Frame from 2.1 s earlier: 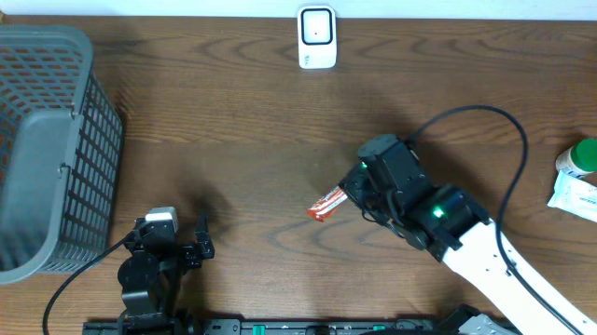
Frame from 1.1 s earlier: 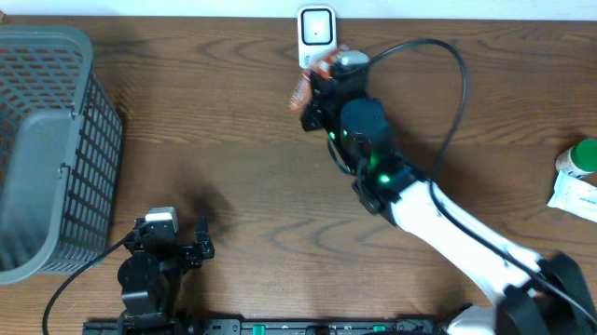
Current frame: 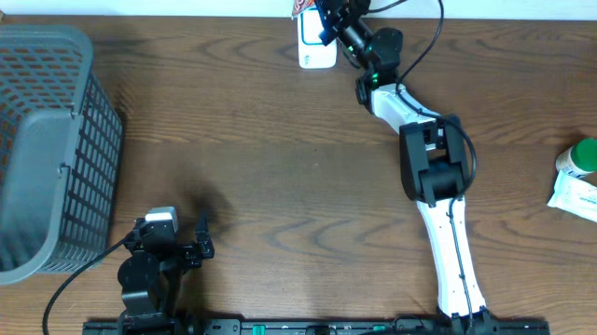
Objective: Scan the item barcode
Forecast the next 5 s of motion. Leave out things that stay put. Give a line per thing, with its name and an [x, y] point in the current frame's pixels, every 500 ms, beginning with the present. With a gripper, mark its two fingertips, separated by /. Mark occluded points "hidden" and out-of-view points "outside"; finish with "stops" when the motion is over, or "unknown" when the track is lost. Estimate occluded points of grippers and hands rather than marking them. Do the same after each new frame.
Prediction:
red snack bar packet: [306, 3] [315, 12] [329, 18] [340, 22] [436, 85] [525, 141] [547, 150] stops
robot's right gripper: outside [321, 2]/[321, 2] [330, 11]/[330, 11] [349, 6]/[349, 6] [479, 65]/[479, 65] [531, 135]/[531, 135] [555, 145]/[563, 148] [562, 55]/outside outside outside outside

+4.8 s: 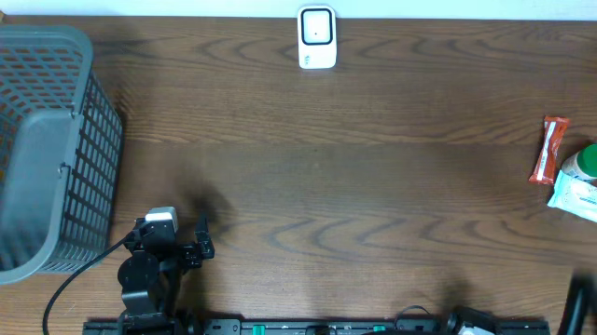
robot's left gripper: [155, 217]/[202, 214] [155, 217]/[202, 214] [155, 217]/[202, 214] [155, 217]/[202, 214] [155, 217]/[202, 214] [155, 217]/[202, 214] [155, 217]/[202, 214] [155, 217]/[202, 214] [155, 217]/[202, 214] [149, 195]/[199, 194] [155, 190]/[205, 191]
robot's right gripper: [590, 262]/outside outside outside [498, 285]/[594, 269] [459, 199]/[535, 186] [433, 186]/[494, 174] [422, 191]/[476, 180] [420, 194]/[472, 184] stops

